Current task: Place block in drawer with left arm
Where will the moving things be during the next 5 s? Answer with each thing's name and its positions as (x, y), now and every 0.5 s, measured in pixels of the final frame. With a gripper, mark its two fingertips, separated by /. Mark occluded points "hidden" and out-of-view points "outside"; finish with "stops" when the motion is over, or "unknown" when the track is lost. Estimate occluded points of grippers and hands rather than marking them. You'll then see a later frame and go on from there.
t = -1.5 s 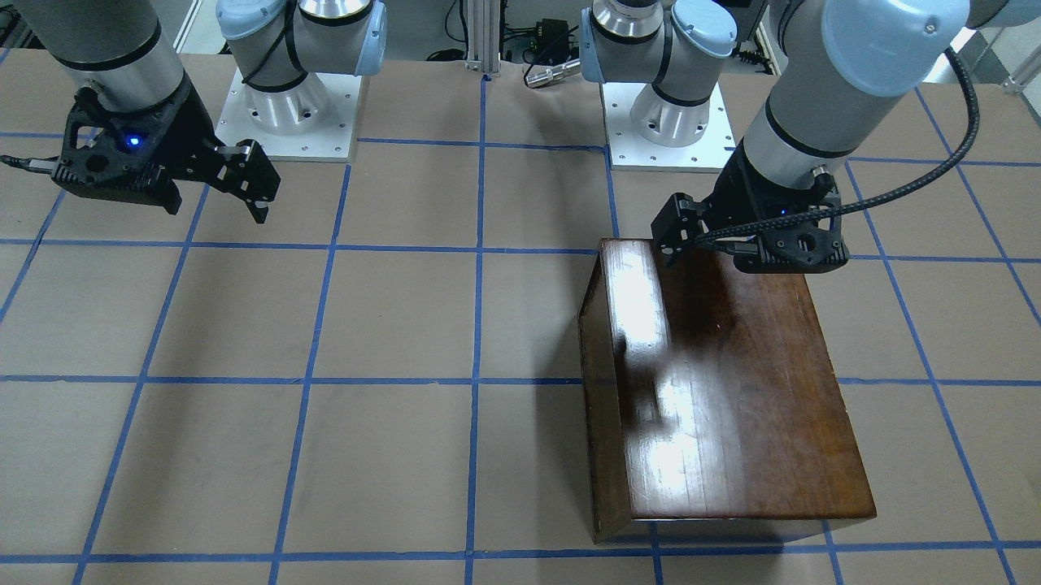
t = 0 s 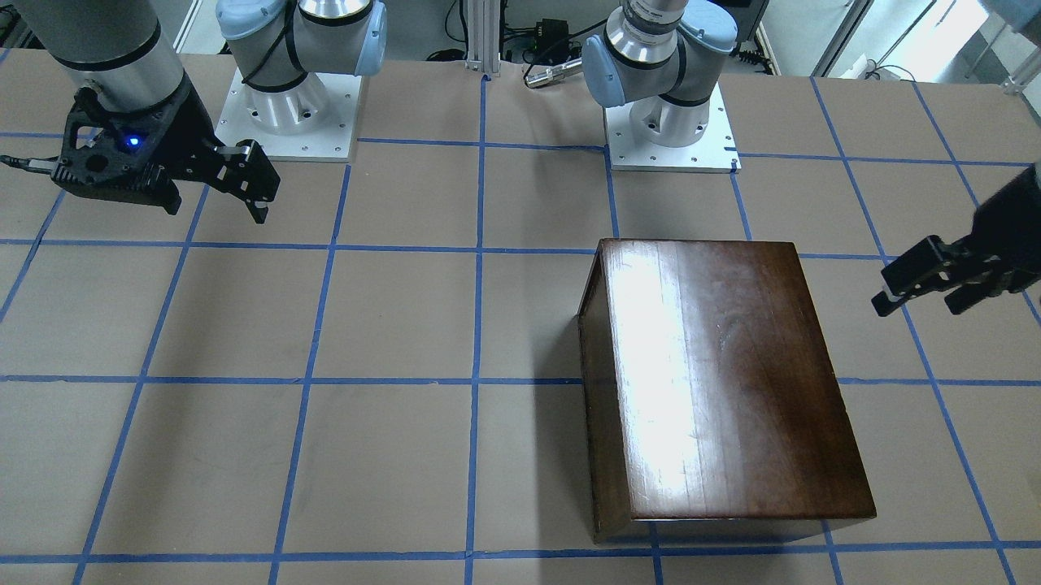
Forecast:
wooden drawer with metal handle: hidden hidden hidden hidden hidden (727, 385) (732, 385) (739, 385) (750, 385) (761, 385) (772, 385)
robot's left gripper: (970, 321)/(904, 319) (950, 371)/(892, 361) (901, 390)/(851, 376) (872, 392)/(826, 378) (862, 394)/(817, 382) (865, 401)/(820, 387) (875, 410)/(828, 392) (887, 414)/(839, 394) (902, 414)/(855, 394) (918, 419)/(870, 398) (929, 427)/(879, 404)

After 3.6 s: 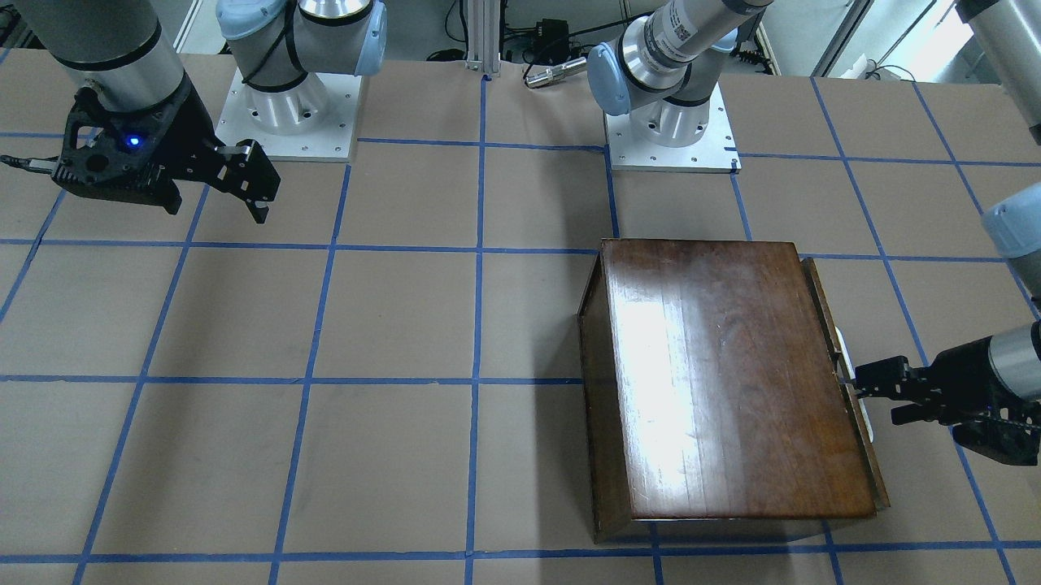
wooden drawer with metal handle: (740, 385) (751, 385) (763, 385) (774, 385) (789, 385) (804, 385) (809, 385) (813, 385) stops
robot's left gripper: (890, 415)/(841, 395) (904, 414)/(856, 394) (921, 421)/(872, 399) (930, 428)/(881, 404) (947, 432)/(896, 407) (966, 437)/(913, 410) (979, 438)/(926, 410) (1020, 433)/(961, 406) outside outside outside

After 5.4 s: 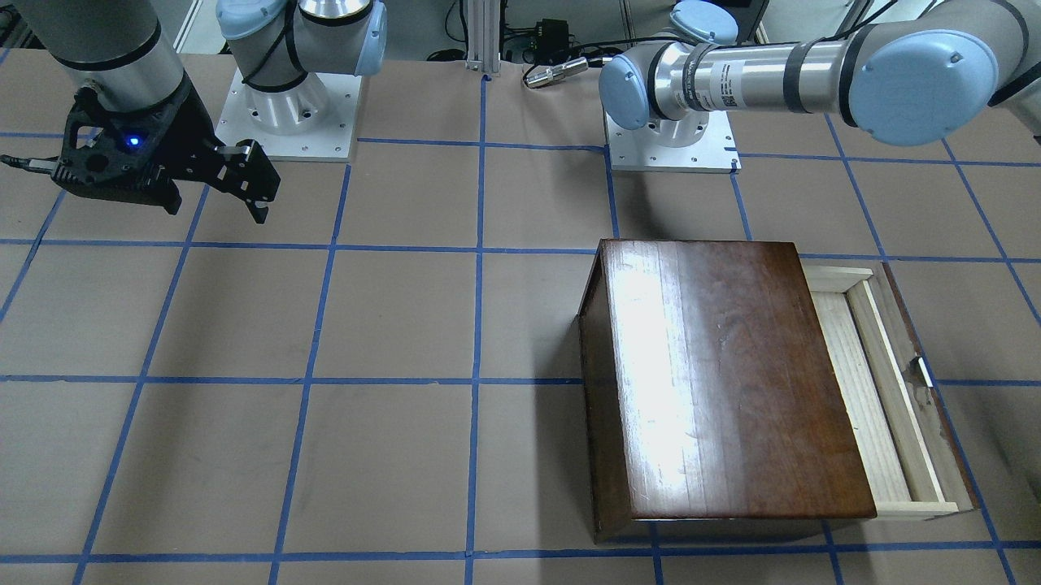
yellow block: hidden hidden hidden hidden hidden (1007, 432) (949, 421) (890, 409) (871, 404) (862, 401) (862, 401)
robot's left gripper: outside outside outside outside outside (1022, 414)/(983, 411) (924, 395)/(890, 393) (898, 399)/(866, 397) (886, 402)/(852, 400) (906, 371)/(851, 368) (920, 343)/(849, 338)

